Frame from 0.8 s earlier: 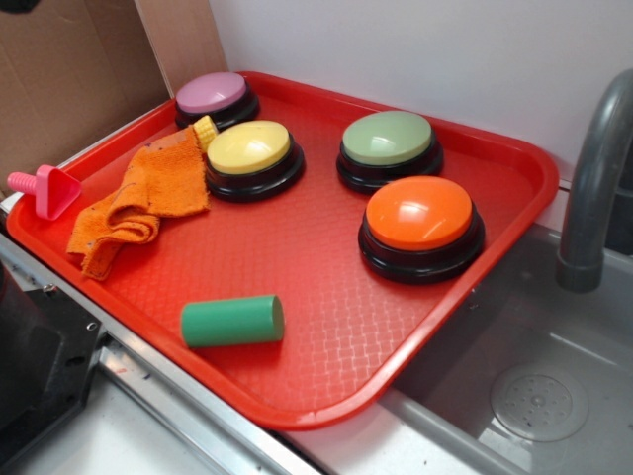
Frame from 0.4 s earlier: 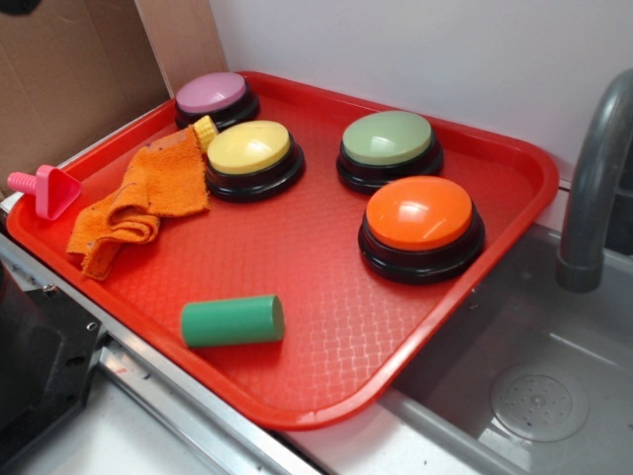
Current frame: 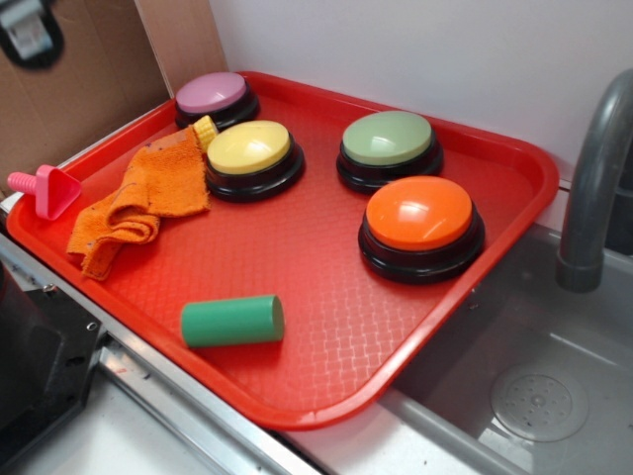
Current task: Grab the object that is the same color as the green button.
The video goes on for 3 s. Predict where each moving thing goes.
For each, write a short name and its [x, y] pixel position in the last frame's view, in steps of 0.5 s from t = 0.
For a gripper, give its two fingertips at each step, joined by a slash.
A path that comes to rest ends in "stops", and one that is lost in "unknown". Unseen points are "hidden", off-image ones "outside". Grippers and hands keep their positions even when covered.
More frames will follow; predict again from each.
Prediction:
green cylinder: [232, 321] [232, 321] [232, 321] [232, 317] [238, 304] [224, 244] [215, 208]
robot's right gripper: [35, 15]/[54, 42] [116, 136]/[113, 176] [187, 265]/[190, 318] [214, 291]/[227, 341] [221, 302]/[235, 338] [212, 284]/[233, 318] [132, 129]/[171, 154]

